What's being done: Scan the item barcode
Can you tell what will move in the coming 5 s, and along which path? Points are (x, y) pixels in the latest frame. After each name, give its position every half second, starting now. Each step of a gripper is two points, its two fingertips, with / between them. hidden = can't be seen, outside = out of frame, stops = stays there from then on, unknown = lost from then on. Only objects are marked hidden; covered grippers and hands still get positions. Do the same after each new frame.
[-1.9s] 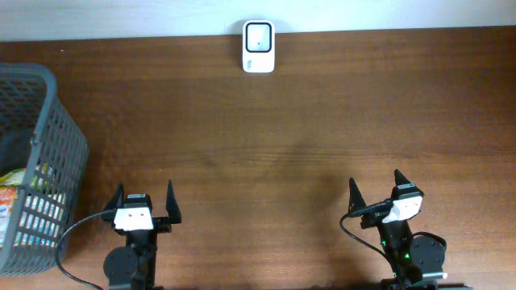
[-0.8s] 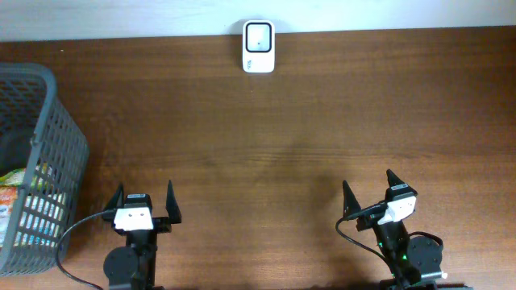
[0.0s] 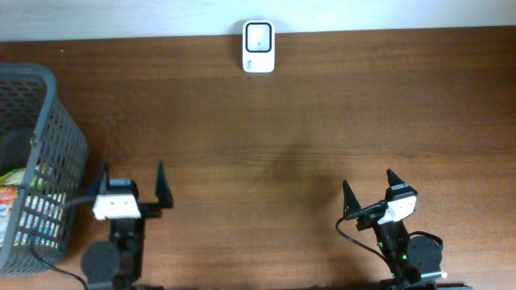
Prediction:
green and yellow snack packet: (24, 176) hidden hidden (49, 169) (111, 150) (173, 131) (214, 149) (231, 156) stops
orange tissue pack: (6, 197) hidden hidden hidden hidden (6, 197) (6, 197) (6, 195) hidden (13, 186) (11, 186)
robot's left gripper: (106, 164)/(157, 162) (84, 57)/(140, 59) outside (18, 198)/(34, 166) (1, 174)/(9, 161) (173, 119)/(188, 116) (211, 158)/(247, 157) outside outside/(14, 173) outside outside/(4, 165)

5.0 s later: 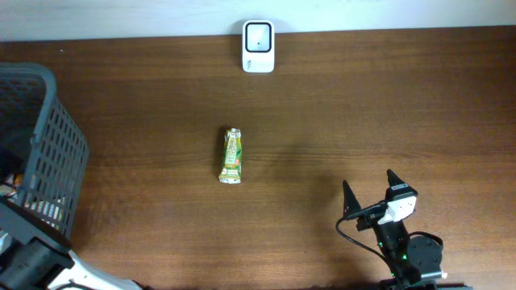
teal tissue pack: hidden hidden (210, 114) (230, 125) (250, 136) (270, 147) (270, 147) (270, 147) hidden (270, 147) (270, 147)
orange tissue pack: (11, 186) (31, 181) (32, 179) hidden hidden hidden hidden hidden (306, 160) stops
robot's left gripper: outside/(4, 165) outside (212, 101)/(212, 101) (265, 140)/(285, 155) outside (30, 187)/(50, 169) outside (191, 86)/(191, 86) (297, 153)/(315, 160) (23, 103)/(47, 85) (19, 225)/(31, 191)

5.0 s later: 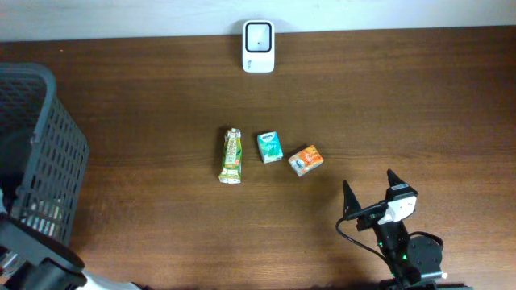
green and yellow snack packet: (231, 156) (231, 156) (231, 156) (231, 156) (248, 156) (260, 155) stops
orange tissue pack: (306, 160) (306, 160) (306, 160) (306, 160) (306, 160) (306, 160) (306, 160) (306, 160) (305, 160) (314, 158) (319, 156)
pale yellow snack bag: (24, 221) (10, 192) (66, 173) (170, 161) (202, 155) (218, 151) (227, 149) stops
robot's left gripper: (19, 225)/(31, 191) (25, 213)/(25, 213) (85, 80)/(85, 80) (205, 163)/(205, 163) (198, 118)/(226, 122) (192, 154)/(192, 154) (155, 99)/(158, 99) (58, 101)/(109, 88) stops
robot's right gripper: (345, 181)/(385, 171) (345, 181)/(385, 171) (345, 181)/(385, 171) (345, 181)/(385, 171) (345, 181)/(385, 171) (345, 181)/(385, 171) (345, 181)/(385, 171) (338, 182)/(376, 170) (309, 172)/(318, 178) (307, 165)/(308, 166) (319, 157)/(336, 155)

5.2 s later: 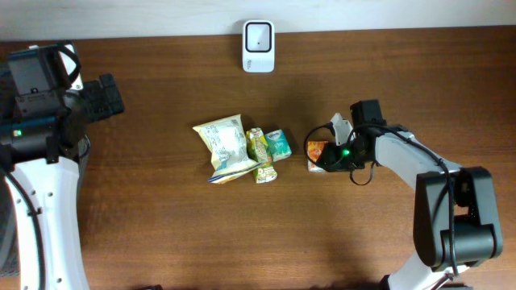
teal tissue pack: (277, 145) (277, 145) (277, 145) (277, 145) (277, 145) (277, 145) (277, 145) (277, 145) (281, 143) (297, 132) (314, 121)
orange tissue pack: (318, 156) (319, 124) (308, 83) (259, 25) (263, 23) (279, 33) (342, 72) (405, 111) (453, 143) (447, 149) (440, 155)
robot's right gripper: (317, 161)/(322, 161) (318, 136)/(318, 136) (323, 106)/(323, 106) (267, 21)/(268, 20) (278, 24)/(278, 24) (269, 30)/(269, 29) (342, 88)/(342, 88) (453, 143)/(453, 143) (437, 143)/(450, 158) (278, 142)/(288, 140) (318, 122)/(318, 122)

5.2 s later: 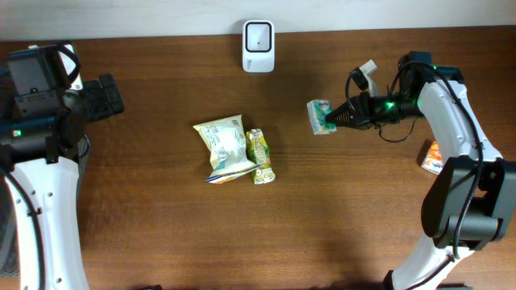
teal tissue pack: (321, 117) hidden hidden hidden (340, 144) stops
robot's right gripper: (327, 117)/(327, 117) (338, 128)/(338, 128) (324, 136)/(336, 132) (314, 142)/(314, 142) (300, 144)/(306, 143) (324, 127)/(331, 125) (325, 127)/(334, 125) stops

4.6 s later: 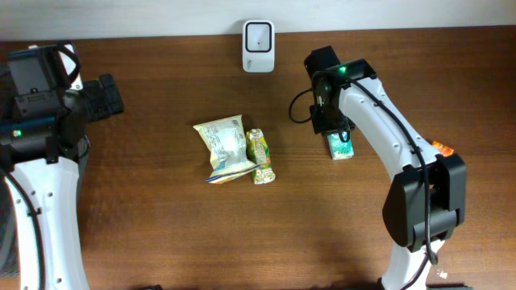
teal tissue pack: (340, 144) (340, 144) (340, 144) (342, 146) (346, 150) (318, 149) (309, 150) (308, 152) (303, 102) (314, 52) hidden
robot's right gripper: (327, 128)/(337, 126) (327, 128)/(337, 126) (327, 128)/(337, 126) (329, 148)/(342, 145) (335, 142)/(338, 141) (292, 141)/(292, 141) (333, 145)/(339, 147) (314, 145)/(318, 146) (308, 104)/(308, 104) (323, 46)/(323, 46) (266, 29)/(266, 29)

